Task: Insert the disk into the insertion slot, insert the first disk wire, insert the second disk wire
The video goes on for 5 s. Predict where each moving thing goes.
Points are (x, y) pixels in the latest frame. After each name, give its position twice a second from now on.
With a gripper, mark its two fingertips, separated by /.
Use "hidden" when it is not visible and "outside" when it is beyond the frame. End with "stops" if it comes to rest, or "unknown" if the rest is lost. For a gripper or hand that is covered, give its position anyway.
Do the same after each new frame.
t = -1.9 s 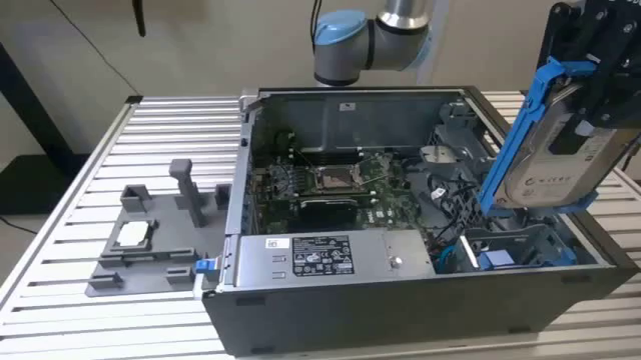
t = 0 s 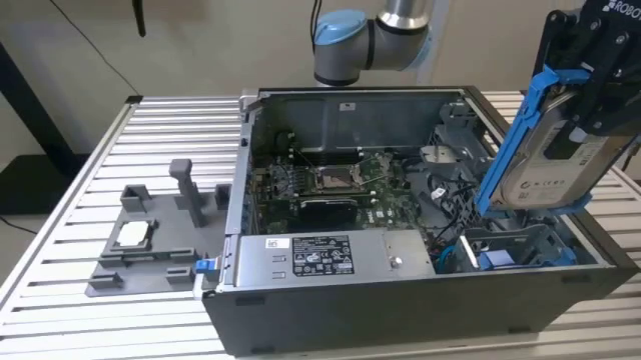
hard disk in blue caddy: (563, 146) (565, 152) (568, 157) (570, 163) (571, 169) (566, 178) (561, 186) (557, 193) (554, 200) (551, 205) (547, 210)
gripper: (539, 140)/(553, 155) (539, 144)/(553, 160) (546, 151)/(560, 167) (549, 156)/(563, 173) (545, 163)/(559, 179) (540, 170)/(554, 186) (536, 177)/(549, 193) (532, 183)/(545, 200) (528, 189)/(540, 205) (525, 194)/(537, 210) (524, 197)/(536, 213)

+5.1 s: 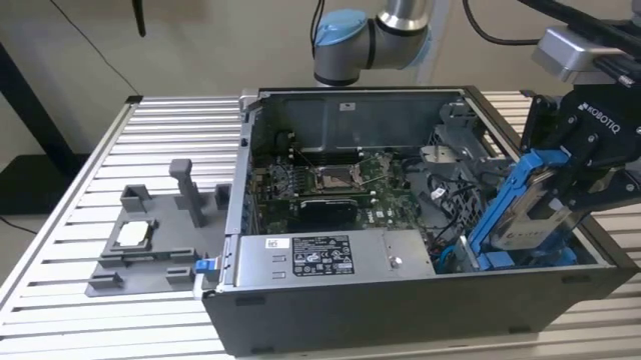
hard disk in blue caddy: (547, 211) (543, 213) (539, 216) (536, 219) (501, 267) (494, 276) stops
gripper: (523, 198)/(535, 214) (518, 200)/(529, 216) (513, 202)/(523, 218) (512, 202)/(524, 218) (511, 196)/(529, 222) (516, 184)/(535, 210) (523, 181)/(542, 206) (526, 175)/(545, 199) stops

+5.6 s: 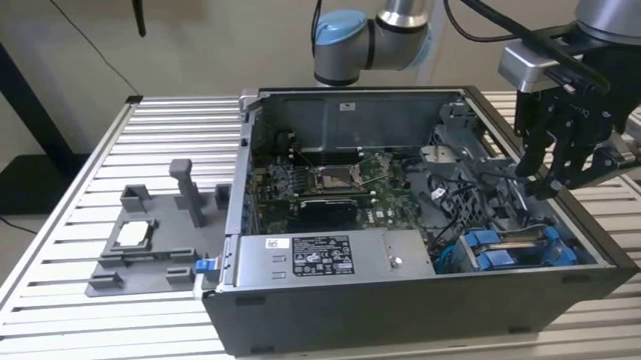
gripper: (522, 174)/(542, 197) (526, 180)/(537, 192) (529, 183)/(534, 189) (529, 183)/(534, 189) (528, 185)/(533, 191) (527, 188)/(532, 194) (528, 191)/(533, 197) (530, 194)/(535, 200) (532, 196)/(537, 202) stops

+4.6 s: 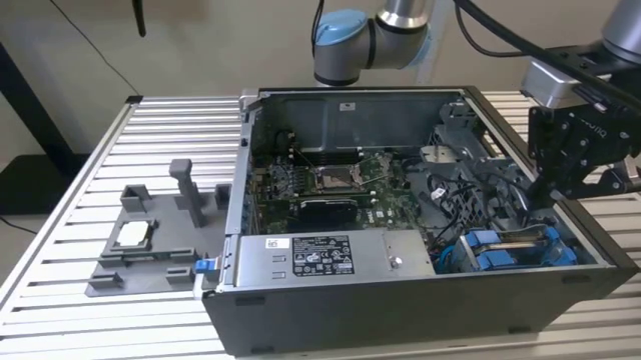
gripper: (534, 199)/(539, 205) (535, 201)/(540, 207) (536, 202)/(541, 208) (535, 204)/(541, 210) (533, 207)/(538, 213) (531, 209)/(536, 215) (530, 212)/(535, 218) (527, 214)/(532, 220) (529, 217)/(534, 223) (532, 218)/(537, 225) (534, 219)/(539, 226)

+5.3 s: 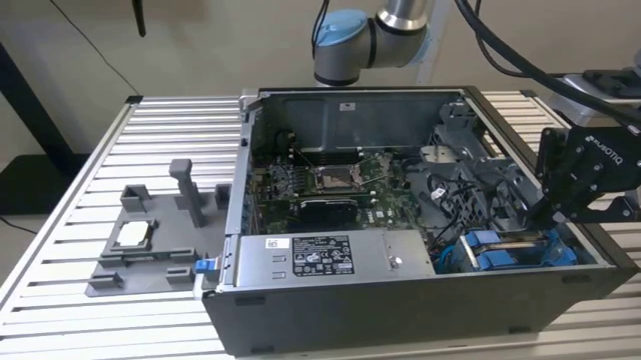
gripper: (534, 220)/(539, 226) (534, 220)/(539, 226) (532, 220)/(536, 226) (529, 220)/(533, 227) (528, 221)/(532, 227) (528, 221)/(531, 228) (527, 222)/(531, 228) (527, 223)/(530, 229) stops

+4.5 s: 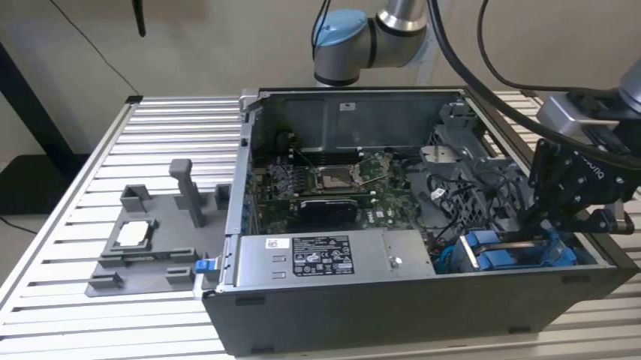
gripper: (525, 226)/(528, 233) (524, 227)/(528, 233) (523, 226)/(528, 235) (524, 222)/(530, 234) (529, 215)/(536, 227) (534, 208)/(542, 220) (539, 202)/(546, 214) (540, 200)/(547, 212) (539, 199)/(546, 210) (532, 193)/(540, 205) (525, 188)/(532, 199)

